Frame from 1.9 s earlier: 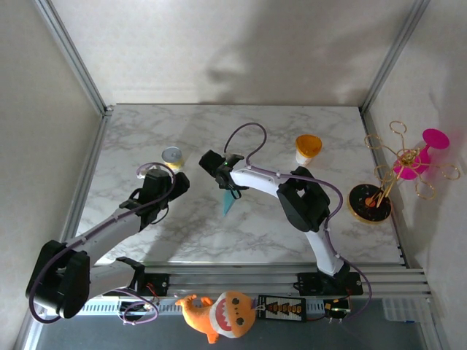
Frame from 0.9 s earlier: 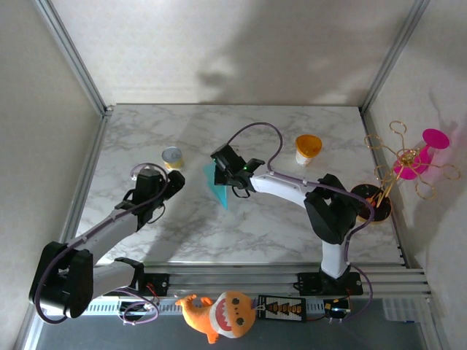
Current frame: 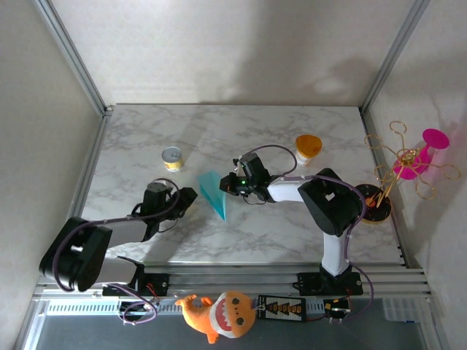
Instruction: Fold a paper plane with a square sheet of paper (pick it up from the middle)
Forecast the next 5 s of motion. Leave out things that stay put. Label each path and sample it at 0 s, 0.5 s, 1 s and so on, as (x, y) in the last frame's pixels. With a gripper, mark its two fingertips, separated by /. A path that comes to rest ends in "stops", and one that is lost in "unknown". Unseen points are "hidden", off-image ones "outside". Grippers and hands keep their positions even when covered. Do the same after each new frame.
robot's left gripper: (191, 202)/(196, 194) (201, 196)/(203, 193) (205, 191)/(205, 191) (205, 191)/(205, 191) (199, 192)/(199, 192) (194, 198)/(196, 196) (201, 199)/(206, 194) (208, 200)/(213, 196) (214, 204)/(221, 200) (217, 205)/(227, 203) (219, 202)/(222, 201)
robot's right gripper: (219, 187)/(220, 187) (220, 188)/(220, 188) (221, 188)/(224, 189) (222, 189)/(225, 190) stops

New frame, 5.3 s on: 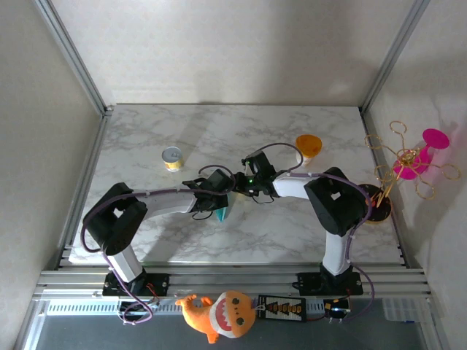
teal paper plane: (223, 193) (222, 190) (222, 189) (222, 176) (221, 158) stops
robot's left gripper: (218, 200)/(218, 200) (217, 195)/(219, 195) (217, 197)/(220, 197) (219, 185)/(220, 185) (218, 162)/(220, 162) (220, 163)/(224, 163) (220, 163)/(226, 163) (220, 162)/(228, 162) (220, 162)/(228, 162) (219, 155)/(229, 155) (178, 143)/(200, 136)
robot's right gripper: (227, 186)/(235, 189) (247, 176)/(258, 180) (252, 175)/(264, 180) (255, 175)/(270, 181) (254, 176)/(273, 184) (252, 176)/(272, 183) (252, 176)/(272, 183) (252, 176)/(271, 184) (252, 177)/(271, 184) (252, 177)/(272, 184) (266, 160)/(290, 165)

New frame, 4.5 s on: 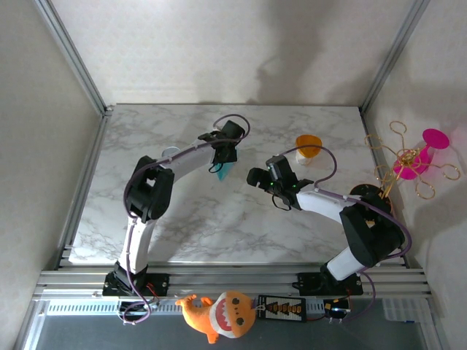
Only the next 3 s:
robot's left gripper: (219, 155)/(229, 154) (176, 144)/(198, 136) (104, 195)/(126, 175) (110, 192)/(134, 178) (123, 179)/(148, 171) (128, 168)/(152, 161) (128, 170)/(153, 162)
robot's right gripper: (252, 176)/(272, 184) (266, 160)/(291, 165) (309, 164)/(336, 171) (315, 173)/(341, 178) (312, 170)/(338, 172) stops

